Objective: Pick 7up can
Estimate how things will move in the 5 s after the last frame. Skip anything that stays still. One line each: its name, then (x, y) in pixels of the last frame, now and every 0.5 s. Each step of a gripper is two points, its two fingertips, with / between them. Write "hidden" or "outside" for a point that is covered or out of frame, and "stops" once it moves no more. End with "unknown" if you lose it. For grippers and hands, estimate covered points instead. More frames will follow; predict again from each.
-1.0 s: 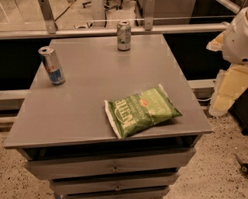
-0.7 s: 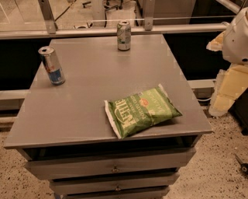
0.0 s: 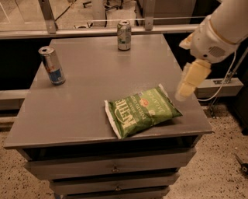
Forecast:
green and silver 7up can: (124, 36) (124, 36) (124, 36) (124, 36) (124, 36) (124, 36) (124, 36) (124, 36) (124, 36) (121, 36) (119, 37)
robot gripper: (179, 98)/(181, 45) (162, 84)/(169, 37) (145, 71)/(157, 29) (139, 66)/(154, 28) (133, 62)/(152, 27) (128, 57)/(148, 27) (123, 52)/(143, 28) (119, 47)/(137, 28) (115, 44)/(129, 27) (114, 41)/(122, 30) (113, 40)/(118, 32)

